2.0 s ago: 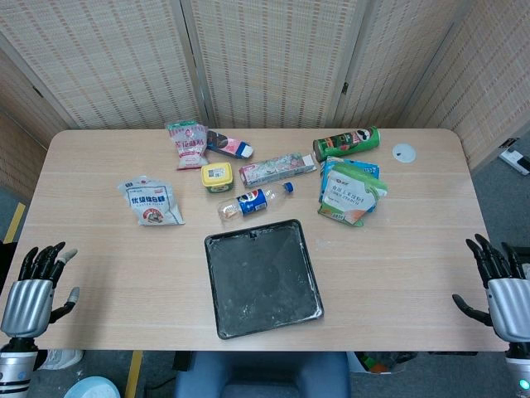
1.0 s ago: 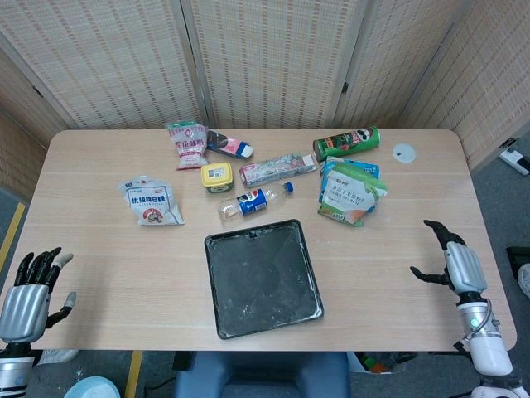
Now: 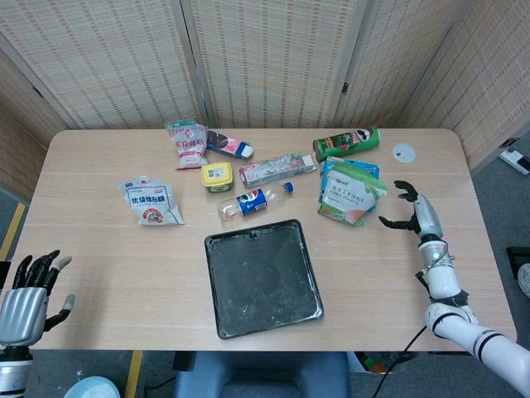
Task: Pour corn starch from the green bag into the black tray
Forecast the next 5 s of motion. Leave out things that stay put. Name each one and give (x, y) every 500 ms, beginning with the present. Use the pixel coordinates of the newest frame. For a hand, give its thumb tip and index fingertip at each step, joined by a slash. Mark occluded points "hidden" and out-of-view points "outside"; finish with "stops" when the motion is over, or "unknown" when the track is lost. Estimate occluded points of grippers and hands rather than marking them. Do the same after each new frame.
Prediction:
green corn starch bag: (350, 194) (347, 194) (341, 200) (339, 207) (337, 211) (329, 226) (320, 241) (303, 250) stops
left hand: (71, 295)/(70, 258) (64, 298)/(62, 260) (63, 298)/(61, 261) (63, 300)/(61, 263) (60, 300)/(59, 264) (59, 302)/(58, 266) (59, 302)/(58, 266) (60, 301)/(60, 265) (56, 303)/(55, 266) stops
right hand: (379, 217)/(395, 182) (352, 206)/(366, 172) (347, 208)/(359, 183) (349, 205)/(350, 191) (353, 202)/(354, 192) (345, 218)/(340, 208) (340, 240)/(325, 234) (340, 244)/(335, 210) (331, 262)/(314, 214) (328, 264)/(306, 222) (324, 263)/(304, 229)

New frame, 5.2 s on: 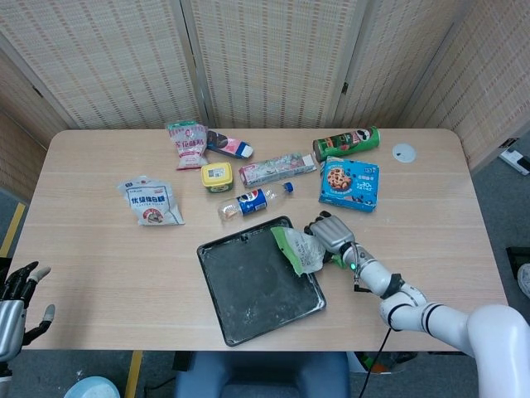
green corn starch bag: (305, 250) (305, 245) (282, 242) (269, 241) (271, 240) (274, 241) (276, 240) (278, 243) (291, 246) (311, 246) (314, 245)
right hand: (321, 261)/(305, 231) (318, 250)/(302, 223) (293, 246)/(276, 218) (278, 250)/(258, 220) (281, 253)/(260, 221) (285, 254)/(266, 220) (288, 251)/(271, 218) (291, 252)/(276, 221) (300, 253)/(292, 229) (316, 254)/(318, 235) (324, 254)/(327, 236)

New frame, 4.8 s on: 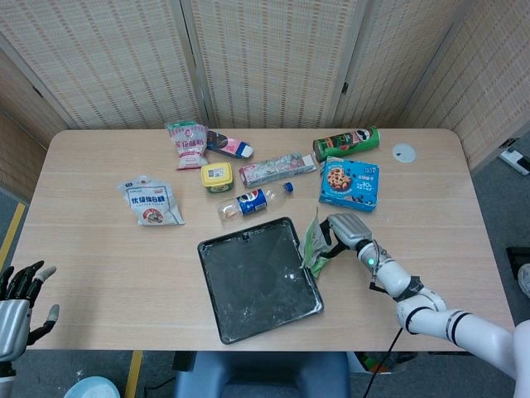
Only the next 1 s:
right hand: (321, 255)/(326, 239) (328, 253)/(327, 232) (349, 253)/(342, 224)

